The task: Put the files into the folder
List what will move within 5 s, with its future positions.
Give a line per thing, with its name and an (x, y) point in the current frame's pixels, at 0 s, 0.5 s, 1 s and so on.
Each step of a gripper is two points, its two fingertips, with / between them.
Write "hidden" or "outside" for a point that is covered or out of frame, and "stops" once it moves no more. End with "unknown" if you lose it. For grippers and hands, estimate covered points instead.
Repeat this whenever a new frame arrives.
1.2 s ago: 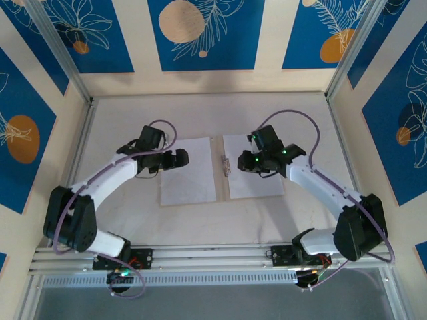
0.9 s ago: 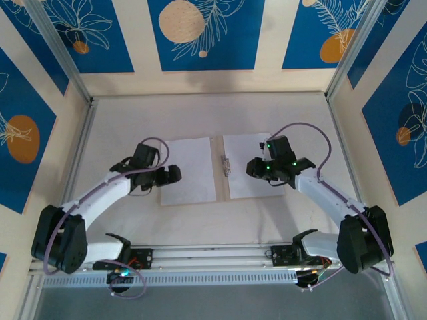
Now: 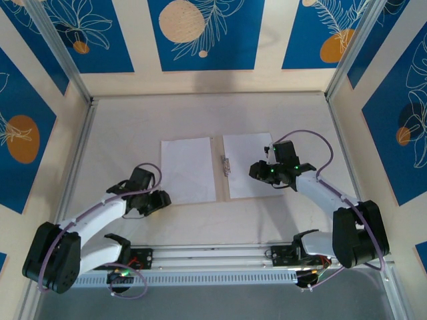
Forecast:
beige folder with metal clip: (220, 168) (220, 167) (219, 165) (214, 161) (214, 159) (215, 156) (216, 156) (220, 157) (215, 146) stops
white paper sheet: (187, 171) (188, 170) (188, 165) (185, 156) hidden hidden hidden hidden hidden hidden hidden
white paper sheet: (252, 165) (253, 165) (251, 165) (245, 166) (236, 164) (227, 162) (222, 161) hidden hidden hidden hidden
robot's left gripper: (158, 208)/(168, 203) (161, 205)/(169, 201) (164, 197)/(166, 196) (154, 169)/(154, 169) (147, 150)/(147, 150) (172, 150)/(172, 150) (224, 169)/(224, 169) (244, 177)/(244, 177) (244, 161)/(249, 163) (239, 148)/(254, 152) (188, 129)/(213, 133)
robot's right gripper: (251, 172)/(256, 173) (251, 173)/(256, 175) (254, 173)/(259, 175) (258, 164)/(263, 166) (261, 165)/(266, 167) (264, 166)/(268, 168) (271, 164)/(275, 167) (282, 161)/(287, 164) (284, 162)/(290, 166) (278, 164)/(287, 170) (270, 157)/(289, 166)

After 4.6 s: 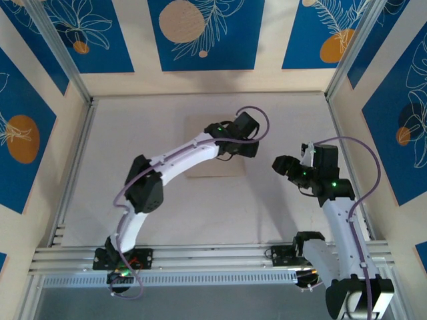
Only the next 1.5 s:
robot's left gripper: (234, 143)/(252, 148) (172, 131)/(198, 134) (116, 159)/(141, 156) (116, 161)/(140, 158)
robot's right gripper: (275, 163)/(286, 170) (273, 157)/(292, 166) (280, 156)/(301, 163) (278, 150)/(299, 153)

